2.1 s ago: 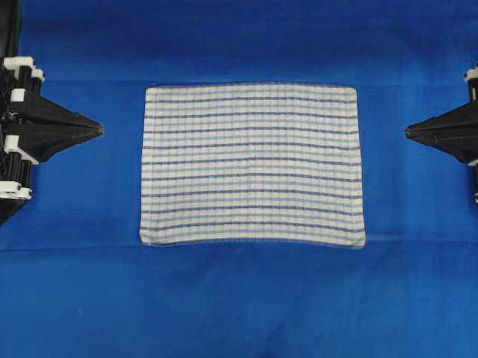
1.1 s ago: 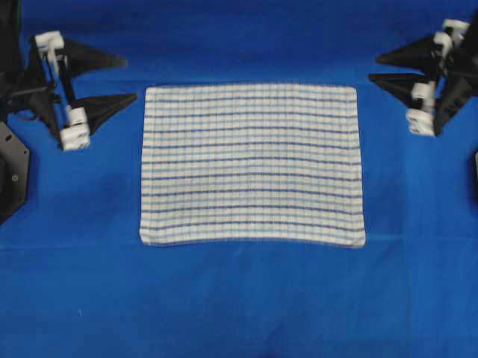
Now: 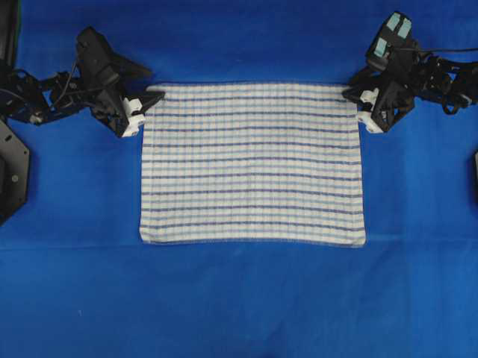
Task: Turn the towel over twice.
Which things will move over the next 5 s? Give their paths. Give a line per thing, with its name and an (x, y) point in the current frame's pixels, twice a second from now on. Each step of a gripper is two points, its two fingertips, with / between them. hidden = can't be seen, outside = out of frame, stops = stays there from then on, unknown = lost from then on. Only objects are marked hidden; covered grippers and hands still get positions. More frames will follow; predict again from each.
blue-striped white towel: (252, 163) (253, 153) (259, 99) (257, 25) (259, 36) (267, 88) (265, 125) (258, 157) (257, 160) stops
robot's left gripper: (148, 77)/(160, 99) (153, 91)/(155, 95) (153, 34)/(156, 38) outside outside (170, 118)/(171, 124) (168, 203)/(168, 208) (159, 233)/(158, 238) (157, 230)/(155, 241) (157, 208)/(149, 245) (130, 143)/(124, 186)
robot's right gripper: (344, 100)/(358, 77) (347, 92)/(354, 81) (371, 14)/(381, 3) outside outside (380, 109)/(386, 97) (368, 194)/(372, 182) (362, 238)/(364, 225) (362, 240)/(364, 226) (356, 246)/(356, 203) (392, 155)/(396, 104)

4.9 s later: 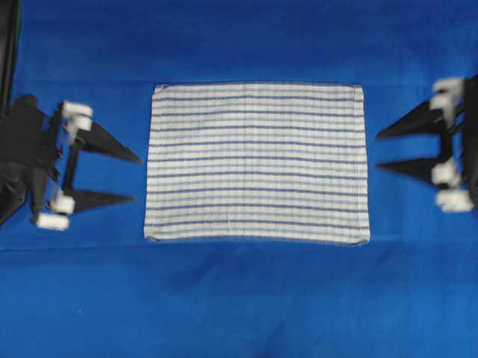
blue-striped white towel: (257, 162) (257, 162) (257, 162) (257, 162) (257, 162) (257, 161) (257, 160) (256, 131) (255, 65) (251, 9) (256, 28)
robot's left gripper: (140, 161)/(133, 203) (97, 112)/(97, 153) (97, 108)/(97, 150) (127, 72)/(139, 118) (154, 61)/(172, 101) (158, 62)/(178, 98) (164, 83)/(167, 89) (162, 82)/(164, 85) (154, 7)/(156, 11) outside outside
robot's right gripper: (378, 178)/(380, 128) (411, 126)/(422, 78) (407, 129)/(417, 81) (375, 89)/(395, 52) (350, 93)/(370, 61) (346, 101)/(366, 70) (352, 93)/(361, 79) (352, 83)/(358, 73) (368, 0)/outside outside outside

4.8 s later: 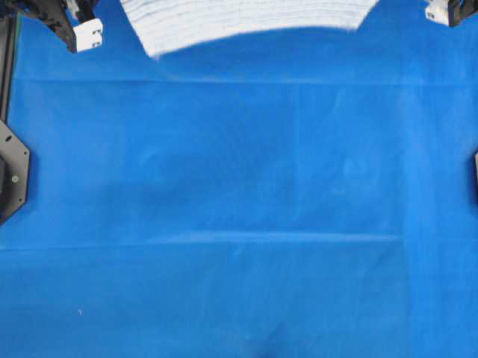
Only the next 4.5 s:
blue-striped white towel: (249, 7) (266, 54) (258, 106) (253, 142) (251, 163) (251, 165) stops
robot's left gripper: outside (159, 50)/(160, 54) (165, 160)/(165, 164) (160, 221)/(160, 225) (156, 235)/(155, 239) (157, 225)/(152, 248) (160, 211)/(150, 251) (145, 135)/(140, 182) (114, 84)/(116, 133) (94, 84)/(97, 133)
robot's right gripper: outside (386, 42)/(396, 30) (366, 160)/(372, 148) (365, 221)/(370, 208) (361, 235)/(365, 222) (356, 237)/(360, 224) (342, 228)/(357, 182) (360, 157)/(374, 100) (392, 113)/(411, 54) (411, 106)/(430, 48)

